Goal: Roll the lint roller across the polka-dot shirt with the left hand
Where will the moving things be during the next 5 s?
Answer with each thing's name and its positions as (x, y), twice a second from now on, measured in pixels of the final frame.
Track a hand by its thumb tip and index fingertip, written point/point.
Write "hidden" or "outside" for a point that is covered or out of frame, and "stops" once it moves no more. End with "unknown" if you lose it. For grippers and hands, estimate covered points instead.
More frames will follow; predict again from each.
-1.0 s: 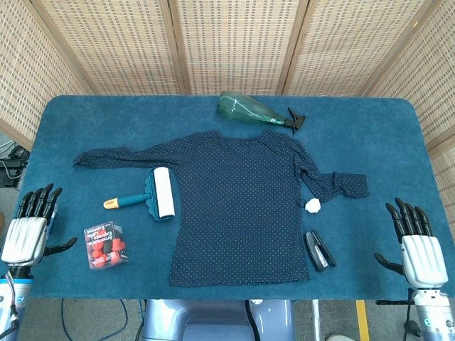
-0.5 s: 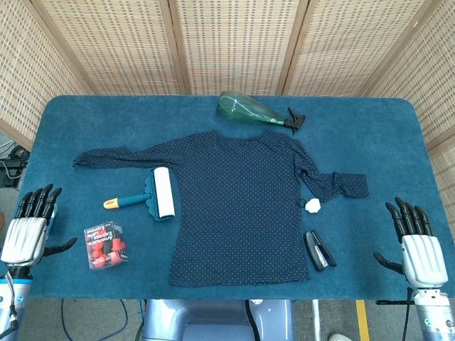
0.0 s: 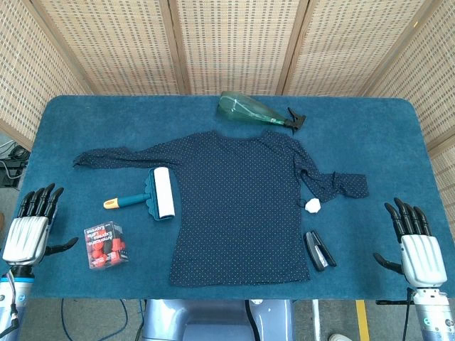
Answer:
teal lint roller: (151, 195) (151, 195) (151, 195) (151, 195) (151, 195) (151, 195) (151, 195) (153, 190) (160, 178) (177, 177) (192, 179)
left robot hand: (77, 238)/(63, 188) (84, 216)/(70, 164) (96, 202)/(90, 172) (108, 203)/(103, 183) (116, 207)/(111, 189) (126, 209)/(122, 192) (129, 208)/(126, 194) (130, 202)/(128, 191) (136, 187)/(133, 176) (152, 184)/(151, 174) (168, 183)/(169, 173)

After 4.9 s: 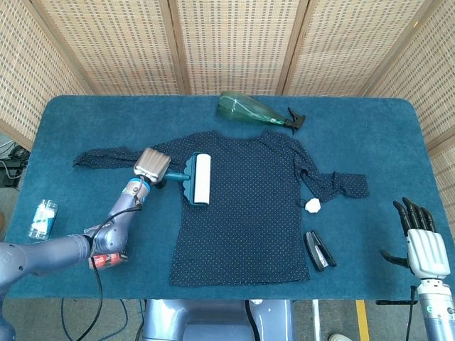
teal lint roller: (189, 178) (202, 181) (229, 187) (226, 187) (194, 183) (183, 181) (213, 184) (224, 186) (197, 182) (171, 180) (164, 183)
left robot hand: (165, 183)/(166, 173) (178, 185)/(181, 175) (207, 190)/(211, 180) (206, 190)/(209, 180) (172, 185)/(175, 176) (160, 184)/(162, 175) (192, 188)/(194, 177) (203, 190)/(206, 179) (175, 186)/(179, 176) (148, 183)/(150, 173) (139, 189)/(141, 153)
right robot hand: (381, 251)/(394, 202) (380, 250)/(393, 201) (378, 252)/(392, 202) (376, 253)/(388, 203) (372, 255)/(382, 205) (368, 256)/(378, 206) (370, 255)/(381, 205) (372, 254)/(382, 205) (367, 257)/(375, 207) (360, 261)/(365, 210) (358, 262)/(364, 211)

